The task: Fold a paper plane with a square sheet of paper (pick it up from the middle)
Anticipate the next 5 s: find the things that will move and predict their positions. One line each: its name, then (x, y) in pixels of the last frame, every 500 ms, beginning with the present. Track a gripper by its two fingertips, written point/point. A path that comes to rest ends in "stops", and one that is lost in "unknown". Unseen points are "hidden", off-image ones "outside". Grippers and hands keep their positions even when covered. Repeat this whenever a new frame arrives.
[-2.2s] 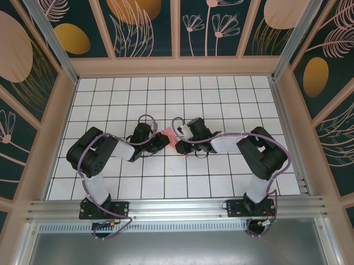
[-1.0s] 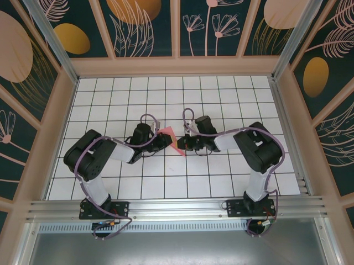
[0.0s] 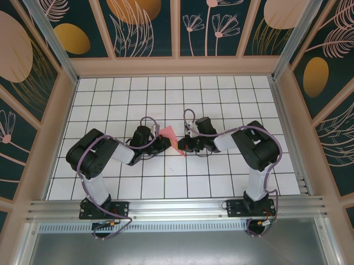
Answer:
robot's left gripper: (171, 144)/(172, 143) (173, 142)/(173, 141) (173, 142)/(174, 141) (173, 142)/(174, 141) (173, 136)/(174, 135) (176, 141)/(177, 140) stops
robot's right gripper: (177, 147)/(177, 147) (176, 148)/(178, 148) (177, 149)/(180, 148) (179, 149)/(180, 149) (183, 148)/(183, 148) (182, 150)/(182, 150) (182, 151)/(182, 151) (182, 151)/(182, 151) (182, 150)/(183, 151) (184, 154)/(184, 154) (184, 156)/(185, 156)

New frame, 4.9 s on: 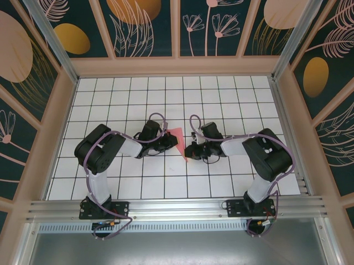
robot's right gripper: (184, 155)/(185, 156) (183, 156)/(185, 157) (185, 157)/(186, 157) (185, 147)/(189, 147) (182, 153)/(182, 154) (183, 156)/(183, 156) (183, 158)/(184, 158) (184, 160)/(185, 160) (187, 164)/(187, 164) (183, 152)/(184, 152) (185, 159)/(186, 159)

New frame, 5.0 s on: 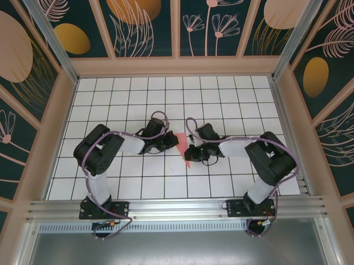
robot's left gripper: (177, 142)/(178, 142) (177, 142)/(178, 142) (177, 142)/(178, 142) (177, 142)/(178, 141) (171, 135)/(175, 133) (177, 138)/(178, 137) (177, 138)/(178, 138) (177, 136)/(178, 136) (177, 136)/(177, 136) (172, 128)/(173, 128) (163, 120)/(168, 118)
robot's right gripper: (185, 159)/(186, 159) (188, 165)/(188, 165) (191, 167)/(192, 167) (184, 152)/(184, 152) (186, 151)/(186, 151) (186, 151)/(187, 151) (186, 151)/(186, 151) (186, 152)/(187, 152) (186, 152)/(187, 152) (186, 152)/(187, 152) (182, 135)/(189, 137)

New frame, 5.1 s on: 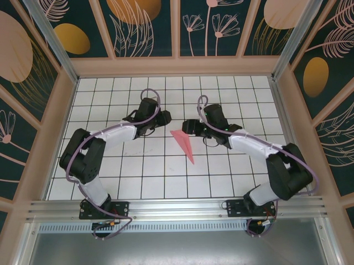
pink paper plane: (184, 142) (184, 142) (184, 141) (187, 136) (189, 131) (186, 139) (185, 142) (185, 142) (185, 142) (187, 139) (192, 125)
robot's left gripper: (162, 118)/(169, 117) (175, 140)/(185, 136) (176, 141)/(181, 139) (178, 136)/(178, 136) (180, 134)/(181, 134) (177, 142)/(177, 141) (177, 142)/(177, 142) (176, 142)/(177, 142) (176, 143)/(176, 143) (176, 143)/(176, 143) (157, 135)/(168, 130)
robot's right gripper: (183, 127)/(193, 128) (201, 122)/(214, 125) (203, 122)/(216, 126) (200, 124)/(213, 128) (194, 127)/(204, 130) (185, 138)/(191, 139) (184, 141)/(190, 141) (184, 146)/(191, 146) (183, 148)/(190, 149) (187, 150)/(189, 150) (196, 125)/(196, 125)

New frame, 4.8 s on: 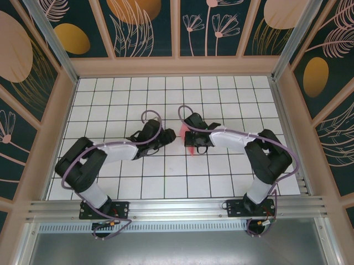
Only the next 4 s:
pink paper plane: (189, 135) (198, 112) stops
robot's left gripper: (166, 138)/(173, 135) (152, 138)/(165, 132) (150, 140)/(165, 134) (149, 141)/(165, 134) (142, 116)/(160, 109) (96, 119)/(115, 110) (86, 130)/(105, 122) (93, 124)/(113, 119) (93, 123)/(112, 119)
robot's right gripper: (191, 141)/(191, 141) (199, 116)/(199, 116) (198, 117)/(200, 117) (197, 117)/(201, 117) (200, 91)/(214, 94) (250, 106)/(268, 116) (251, 118)/(269, 126) (240, 118)/(259, 122) (240, 118)/(258, 121)

